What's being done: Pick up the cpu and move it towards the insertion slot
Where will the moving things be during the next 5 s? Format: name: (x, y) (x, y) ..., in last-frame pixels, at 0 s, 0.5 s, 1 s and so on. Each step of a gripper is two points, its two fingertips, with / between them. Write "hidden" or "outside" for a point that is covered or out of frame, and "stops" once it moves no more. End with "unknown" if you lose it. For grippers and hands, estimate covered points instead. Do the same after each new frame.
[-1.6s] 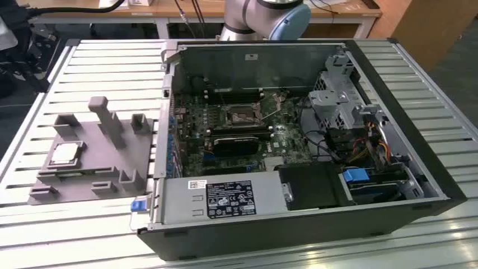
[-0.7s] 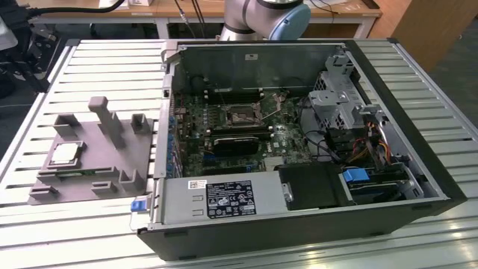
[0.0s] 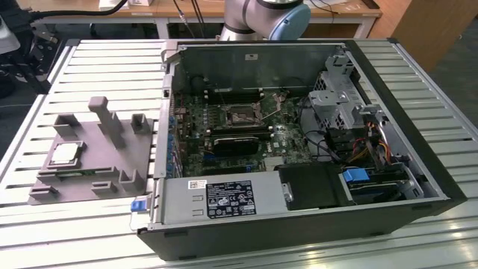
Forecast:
gripper: (47, 90)/(47, 90) (49, 92)/(49, 92) (51, 95)/(51, 95) (52, 97)/(52, 97) (53, 99)/(53, 99) (53, 100)/(53, 100) stops

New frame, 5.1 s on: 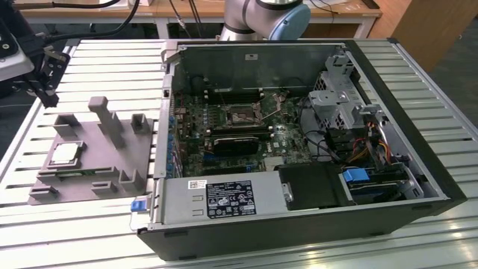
gripper: (55, 103)/(55, 103) (56, 103)/(56, 103) (57, 105)/(57, 105) (58, 108)/(58, 108) (57, 112)/(57, 112) (57, 115)/(57, 115) (57, 119)/(57, 119) (58, 122)/(58, 122) (59, 124)/(59, 124) (60, 127)/(60, 127) (61, 130)/(61, 130)

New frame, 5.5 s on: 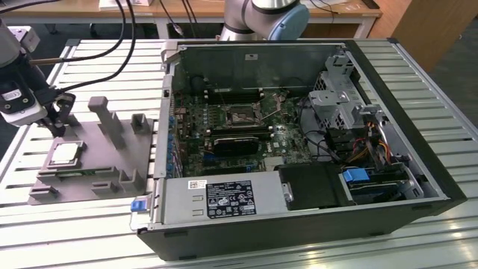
gripper: (63, 132)/(62, 132) (62, 135)/(62, 135) (62, 137)/(62, 137) (61, 141)/(61, 141) (63, 144)/(63, 144) (65, 147)/(65, 147) (66, 149)/(66, 149) (66, 150)/(66, 150) (66, 151)/(66, 151) (67, 151)/(64, 151) (73, 150)/(58, 151)

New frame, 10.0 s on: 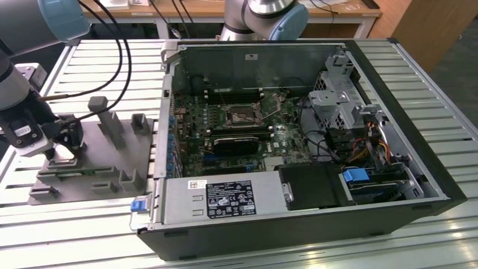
silver square CPU: (65, 152) (63, 151) (61, 149) (60, 147) (58, 145) (56, 143) (54, 141) (52, 139) (51, 138) (50, 136) (48, 134)
gripper: (78, 153)/(56, 154) (77, 151)/(55, 153) (76, 149)/(53, 151) (74, 147)/(51, 149) (72, 145)/(49, 147) (70, 143)/(47, 144) (69, 141)/(45, 143) (68, 140)/(44, 141) (67, 138)/(43, 140) stops

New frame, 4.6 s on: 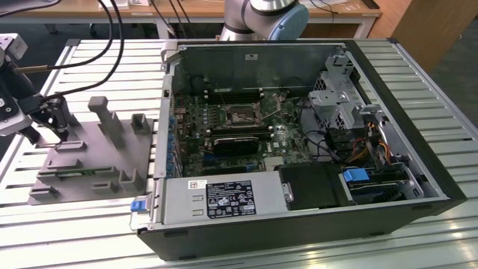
silver square CPU: (49, 136) (47, 134) (46, 132) (44, 129) (41, 126) (38, 122) (35, 119) (30, 114) (26, 110) (21, 105) (16, 100)
gripper: (65, 137)/(42, 139) (64, 135)/(40, 137) (62, 133)/(38, 134) (60, 130)/(35, 132) (58, 127)/(32, 129) (55, 124)/(29, 126) (52, 120)/(26, 122) (48, 116)/(22, 118) (45, 111)/(18, 113) (41, 106)/(13, 108) (36, 100)/(8, 102)

